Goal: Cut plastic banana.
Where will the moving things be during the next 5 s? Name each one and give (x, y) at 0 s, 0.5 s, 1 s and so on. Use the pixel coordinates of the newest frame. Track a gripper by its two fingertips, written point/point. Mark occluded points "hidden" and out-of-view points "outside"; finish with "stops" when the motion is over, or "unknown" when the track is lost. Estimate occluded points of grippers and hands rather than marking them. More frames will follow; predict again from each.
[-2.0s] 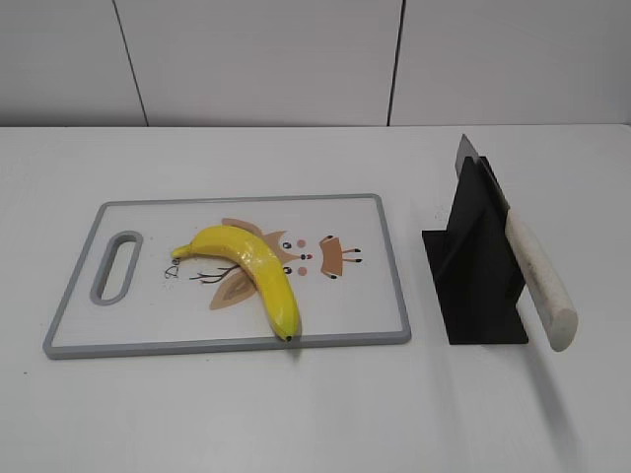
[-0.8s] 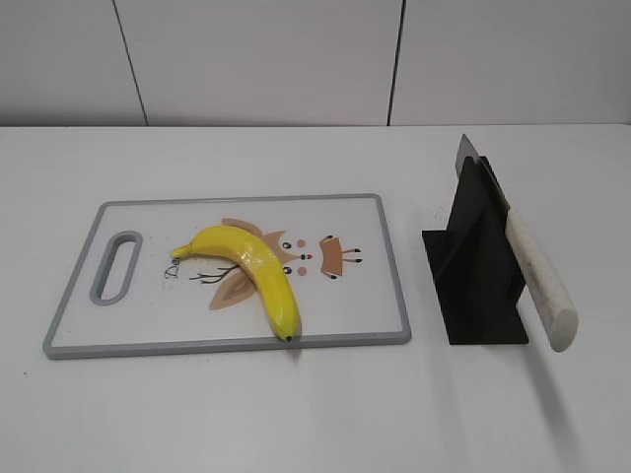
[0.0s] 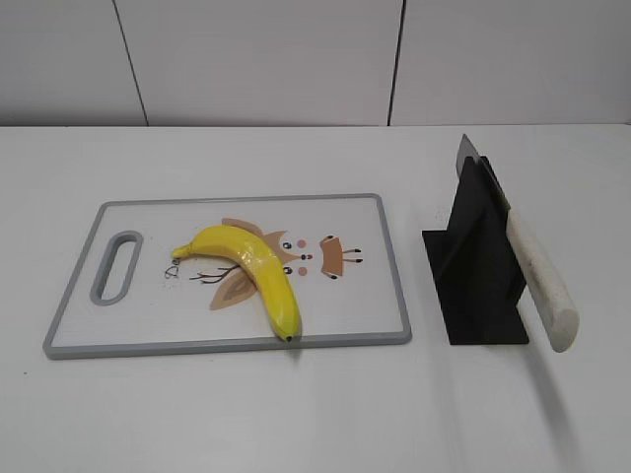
cleaver with white handle: (517, 239) (517, 239) (517, 239) (524, 231) (540, 206) (541, 128) (492, 60) (400, 80) (333, 125) (289, 137) (278, 132)
robot's left gripper: outside outside outside outside outside outside outside outside (96, 45)/(93, 114) (174, 123)/(166, 176) (172, 145)/(172, 146)
robot's right gripper: outside (605, 234)/outside (512, 304)/(574, 300) (520, 310)/(542, 309) (544, 272)/(567, 272) (582, 172)/(606, 173) (550, 117)/(568, 108) (462, 111)/(469, 98) (394, 143)/(394, 129) (371, 159)/(369, 146) (360, 160)/(360, 147)

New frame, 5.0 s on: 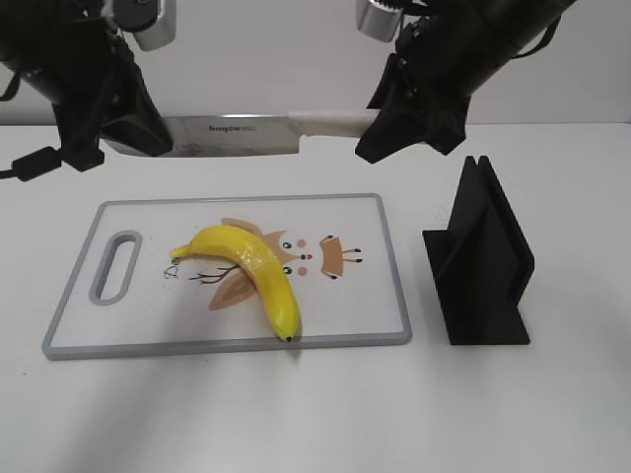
cleaver with white handle: (278, 132) (285, 198) (291, 243) (299, 181) (287, 116) (289, 105) (357, 67) (488, 42) (554, 121) (551, 163) (538, 192)
robot's left gripper: (172, 145)/(172, 146) (195, 211)/(195, 212) (210, 266)/(210, 267) (212, 218)/(212, 218) (187, 141)/(187, 141) (189, 93)/(206, 139) outside/(68, 6) outside outside outside outside
robot's right gripper: (360, 160)/(360, 147) (358, 224)/(361, 212) (359, 273)/(362, 261) (371, 227)/(374, 215) (371, 137)/(374, 123) (363, 134)/(367, 123) (398, 89)/(408, 83) (500, 62)/(519, 59) (586, 158)/(610, 159) (563, 236)/(586, 238) (537, 257)/(559, 258)

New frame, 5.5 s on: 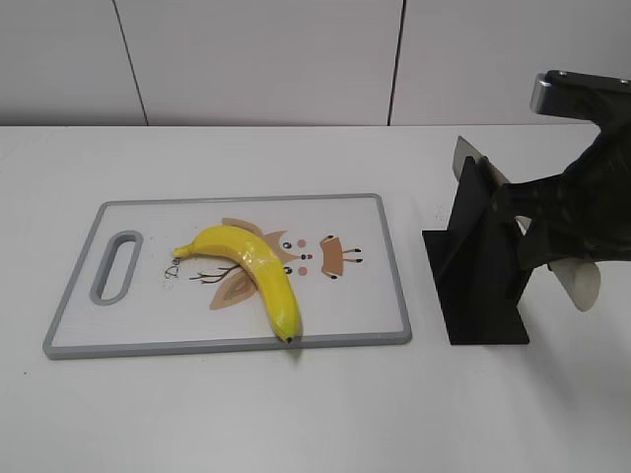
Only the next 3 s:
cleaver with white handle: (525, 220) (518, 241) stops
robot's right gripper: (530, 274)/(551, 275) (501, 280)/(584, 284) (600, 227)/outside outside outside stops

